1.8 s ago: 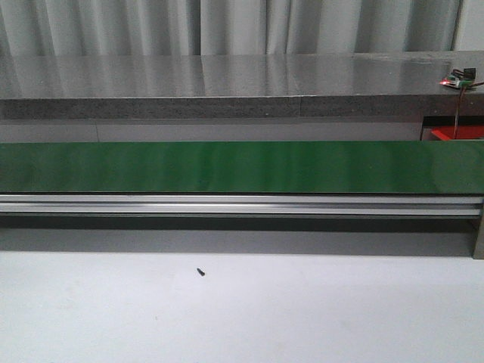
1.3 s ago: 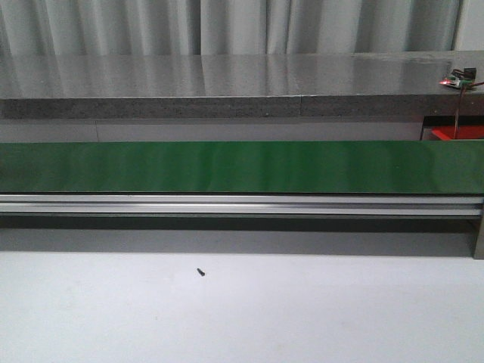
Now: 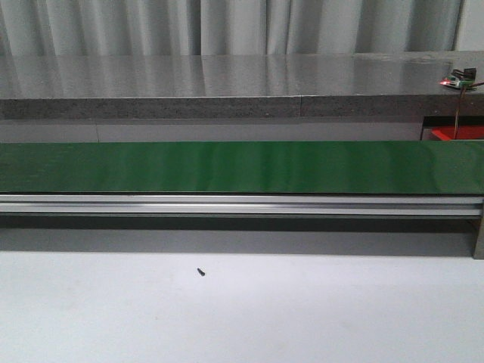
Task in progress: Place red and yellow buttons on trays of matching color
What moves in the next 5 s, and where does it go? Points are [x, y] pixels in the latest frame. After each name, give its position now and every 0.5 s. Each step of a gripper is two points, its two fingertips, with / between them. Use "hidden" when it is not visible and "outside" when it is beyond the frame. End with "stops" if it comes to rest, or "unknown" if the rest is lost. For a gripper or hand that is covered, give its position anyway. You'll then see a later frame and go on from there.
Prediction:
yellow push button: hidden [2, 154] [9, 141] [24, 140] [40, 139] [58, 139] [79, 139] [102, 139] [123, 139] [145, 139] [167, 139]

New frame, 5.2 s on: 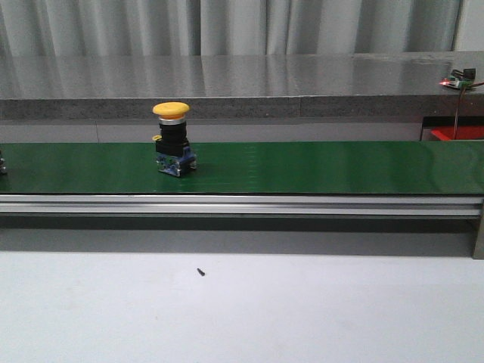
yellow push button: [175, 139] [193, 139] [214, 139] [235, 139] [253, 131] [294, 102] hidden hidden hidden hidden hidden
red push button: [2, 161] [8, 149] [20, 144] [38, 143] [59, 143] [82, 143] [104, 143] [126, 143] [149, 143] [171, 143] [193, 143]
robot's right gripper: outside outside [325, 20]/[372, 23] [244, 72]/[283, 71] [247, 125]/[272, 119] [276, 93]/[300, 91] [442, 3]/[474, 3] outside outside outside outside

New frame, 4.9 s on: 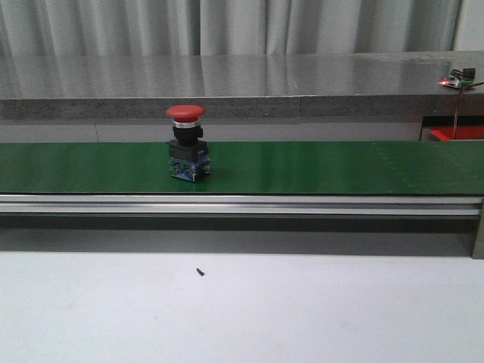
red push button: [188, 143] [213, 143] [237, 143] [263, 143] [284, 143] [303, 143] [321, 144] [321, 130] hidden hidden hidden
robot's right gripper: outside outside outside [414, 56]/[472, 52] [352, 85]/[394, 80] [309, 152]/[346, 143] [309, 158]/[333, 152] [312, 147]/[331, 142] [385, 84]/[408, 82] outside outside

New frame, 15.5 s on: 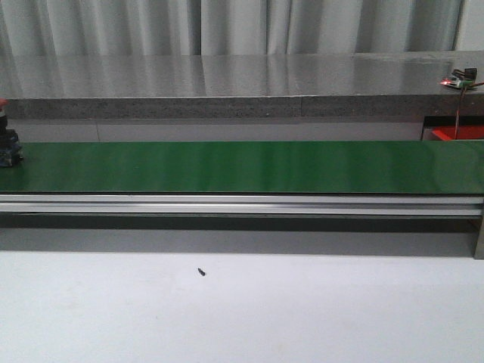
red push button: [5, 135] [21, 134] [37, 133] [55, 133] [77, 133] [99, 133] [117, 133] [135, 133] [155, 133] [175, 133] [187, 133]

